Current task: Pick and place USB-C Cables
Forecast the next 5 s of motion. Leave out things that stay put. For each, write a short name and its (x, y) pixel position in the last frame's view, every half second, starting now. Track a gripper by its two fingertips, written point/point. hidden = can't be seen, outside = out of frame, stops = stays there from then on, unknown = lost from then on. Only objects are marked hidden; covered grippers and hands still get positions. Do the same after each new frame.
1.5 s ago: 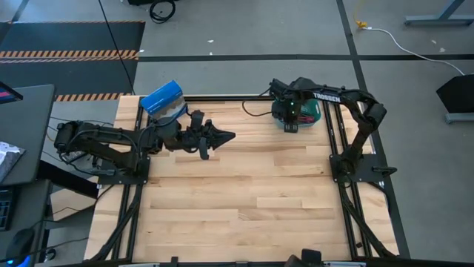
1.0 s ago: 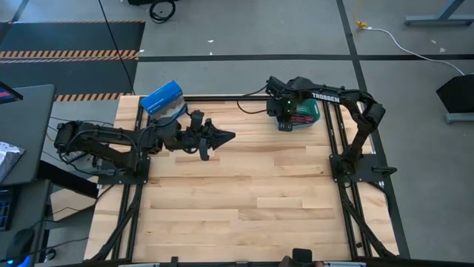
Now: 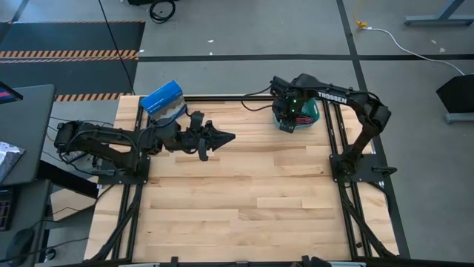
green tub of cables: (295, 113) (295, 113) (295, 113) (291, 118) (285, 124) (278, 131) stops
robot's right gripper: (287, 126)/(290, 120) (284, 128)/(287, 122) (288, 124)/(289, 118) (275, 130)/(277, 124) (271, 146)/(273, 140) (259, 149)/(261, 144) (272, 120)/(275, 115) (286, 113)/(285, 107) (275, 122)/(272, 115) (273, 117)/(272, 112) (272, 122)/(271, 116)

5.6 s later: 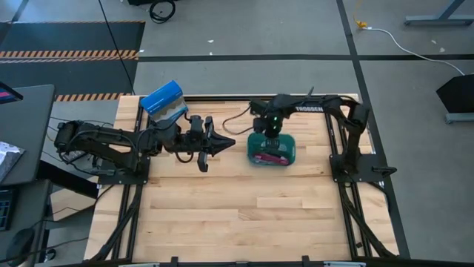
green tub of cables: (271, 149) (256, 160) (250, 155) (246, 155) (242, 156) stops
robot's right gripper: (270, 138)/(270, 138) (255, 149)/(255, 149) (248, 143)/(248, 142) (245, 142)/(245, 142) (240, 145)/(240, 145) (238, 145)/(238, 145) (238, 148)/(238, 148) (239, 147)/(239, 147) (238, 147)/(238, 143) (240, 143)/(240, 139) (254, 142)/(255, 139)

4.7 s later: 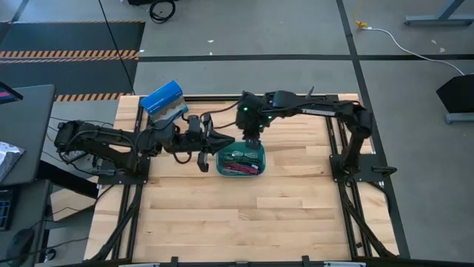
robot's left gripper: (234, 139)/(234, 140) (231, 145)/(231, 146) (198, 147)/(198, 147) (193, 150)/(193, 150) (193, 155)/(193, 155) (190, 157)/(190, 157) (182, 151)/(182, 151) stops
robot's right gripper: (242, 140)/(242, 135) (261, 145)/(261, 144) (270, 150)/(270, 150) (267, 147)/(267, 147) (273, 152)/(273, 152) (283, 152)/(283, 152) (288, 152)/(288, 152) (291, 158)/(291, 158) (292, 159)/(292, 159) (293, 165)/(293, 164) (293, 164)/(293, 164)

